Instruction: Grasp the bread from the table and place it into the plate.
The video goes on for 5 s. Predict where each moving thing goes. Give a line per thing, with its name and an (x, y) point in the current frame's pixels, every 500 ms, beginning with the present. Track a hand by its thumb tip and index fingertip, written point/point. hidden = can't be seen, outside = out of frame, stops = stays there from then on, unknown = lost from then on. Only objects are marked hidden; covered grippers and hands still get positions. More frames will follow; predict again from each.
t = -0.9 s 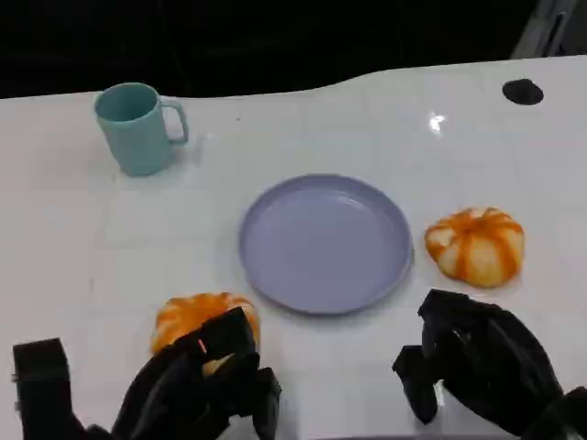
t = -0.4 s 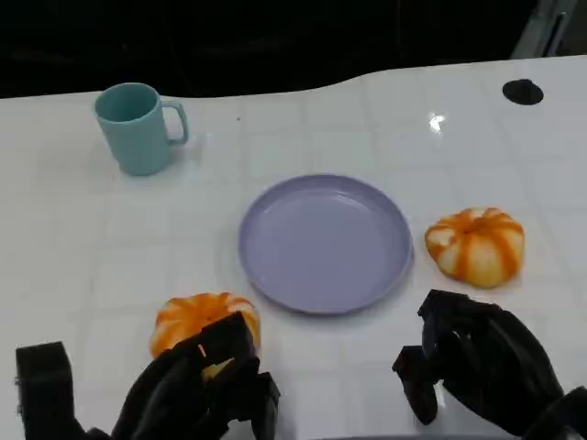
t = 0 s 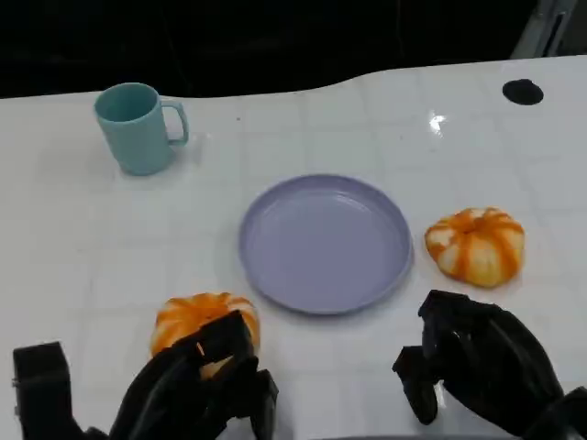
orange striped bread roll: (205, 339) (205, 339) (205, 339) (205, 339) (205, 339) (204, 337) (200, 331) (198, 311) (198, 270) (235, 232) (286, 225)
left robot hand: (273, 390)/(257, 368) (271, 381)/(288, 297) (240, 375)/(260, 244) (221, 379)/(248, 265) (207, 387)/(236, 287) (201, 390)/(225, 301) (200, 377)/(217, 300) (198, 356)/(212, 286) (195, 323)/(208, 254) (227, 287)/(242, 218) (271, 270)/(293, 204)

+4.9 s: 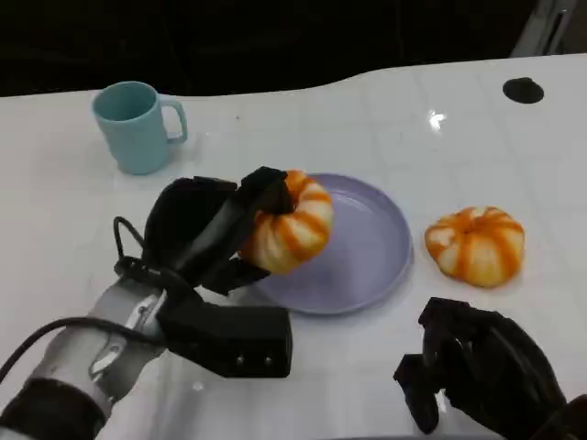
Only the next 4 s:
orange striped bread roll: (282, 223) (302, 233) (322, 243) (327, 247) (329, 251) stops
left robot hand: (269, 270)/(291, 204) (278, 269)/(303, 200) (288, 268)/(315, 196) (291, 275)/(311, 214) (293, 284)/(303, 238) (295, 293)/(294, 262) (279, 353)/(272, 341) (269, 374)/(260, 372) (262, 370)/(256, 371)

